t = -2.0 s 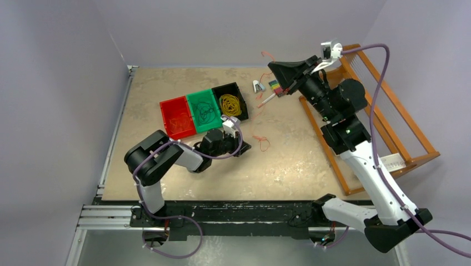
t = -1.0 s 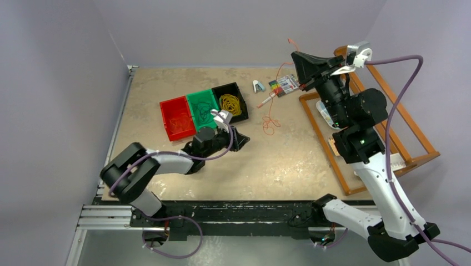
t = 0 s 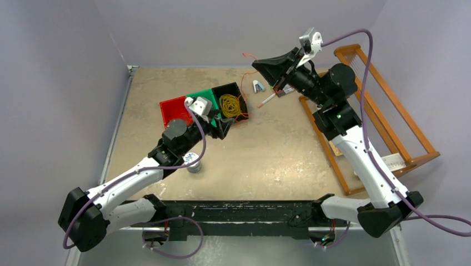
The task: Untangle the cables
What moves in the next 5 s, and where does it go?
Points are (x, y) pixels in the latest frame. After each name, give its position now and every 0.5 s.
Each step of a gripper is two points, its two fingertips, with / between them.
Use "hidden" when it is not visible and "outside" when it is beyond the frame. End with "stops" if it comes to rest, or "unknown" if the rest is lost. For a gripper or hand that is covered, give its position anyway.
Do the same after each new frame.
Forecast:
thin orange cable: (243, 93) (244, 102) (246, 106) (248, 114) (246, 113) (244, 112) (236, 107) (217, 101) (204, 101) (178, 110) (174, 107)
robot's left gripper: (220, 110)/(233, 118) (230, 105)/(242, 114) (231, 105)/(243, 114) (228, 107)/(240, 117) (230, 107)/(242, 116) (239, 104)/(244, 108) (235, 103)/(236, 104) (209, 92)/(210, 92) (191, 87)/(192, 87) (169, 85)/(170, 85) (162, 83)/(163, 83)
robot's right gripper: (254, 62)/(254, 62) (249, 67)/(249, 67) (249, 68)/(249, 68) (253, 64)/(253, 64) (253, 64)/(253, 64) (249, 66)/(249, 66) (253, 69)/(253, 69) (252, 93)/(256, 90) (251, 99)/(259, 93) (250, 101)/(257, 95) (248, 104)/(255, 98)

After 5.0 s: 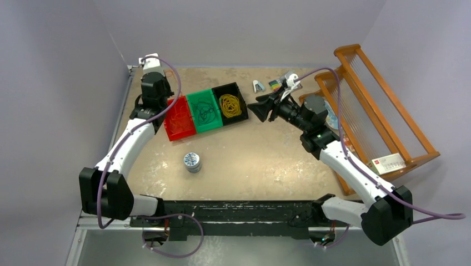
thin orange cable: (174, 107) (174, 109) (174, 111) (174, 112) (174, 112) (175, 112) (175, 113) (175, 114) (176, 116) stops
robot's left gripper: (162, 83)/(163, 83) (162, 88)/(162, 88) (163, 93)/(164, 93) (163, 94)/(164, 93) (163, 93)/(164, 93) (164, 98)/(164, 97) (162, 100)/(163, 100) (156, 99)/(156, 99) (163, 108)/(164, 108) (172, 116)/(173, 116) (175, 120)/(176, 120)
robot's right gripper: (248, 104)/(255, 98) (248, 108)/(255, 102) (255, 103)/(266, 97) (258, 101)/(273, 96) (258, 100)/(276, 94) (258, 100)/(277, 94) (258, 101)/(276, 96) stops

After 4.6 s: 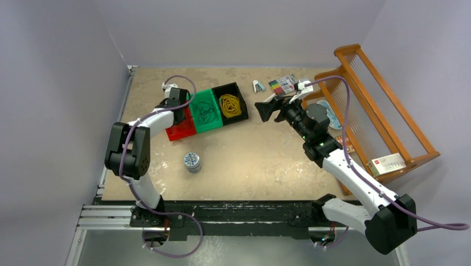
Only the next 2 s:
robot's left gripper: (174, 119)/(175, 119) (172, 116)/(176, 116) (162, 106)/(174, 102) (157, 98)/(174, 92) (145, 121)/(161, 112)
robot's right gripper: (256, 103)/(275, 97) (256, 103)/(274, 98) (255, 104)/(273, 99) (268, 95)/(289, 93) (296, 92)/(320, 94)

